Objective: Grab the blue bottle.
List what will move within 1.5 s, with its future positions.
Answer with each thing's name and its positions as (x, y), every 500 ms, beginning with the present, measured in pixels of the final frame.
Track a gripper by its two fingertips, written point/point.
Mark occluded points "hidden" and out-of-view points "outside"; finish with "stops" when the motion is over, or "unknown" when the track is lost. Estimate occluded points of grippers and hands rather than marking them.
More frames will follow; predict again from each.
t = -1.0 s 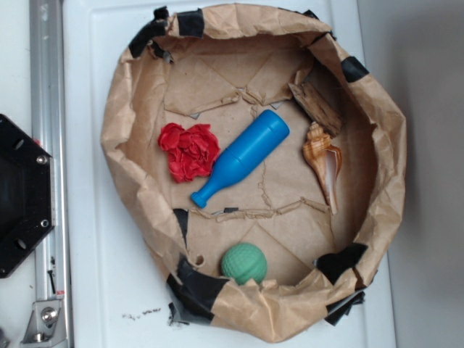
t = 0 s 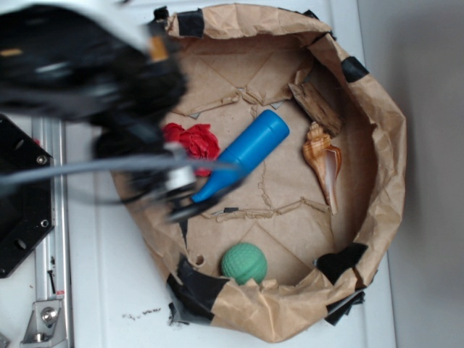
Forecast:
blue plastic bottle: (244, 154) (245, 155) (246, 157) (253, 166)
robot's right gripper: (163, 86)/(187, 165) (252, 105)/(285, 162) (238, 143)/(264, 200) (266, 140)/(281, 186)

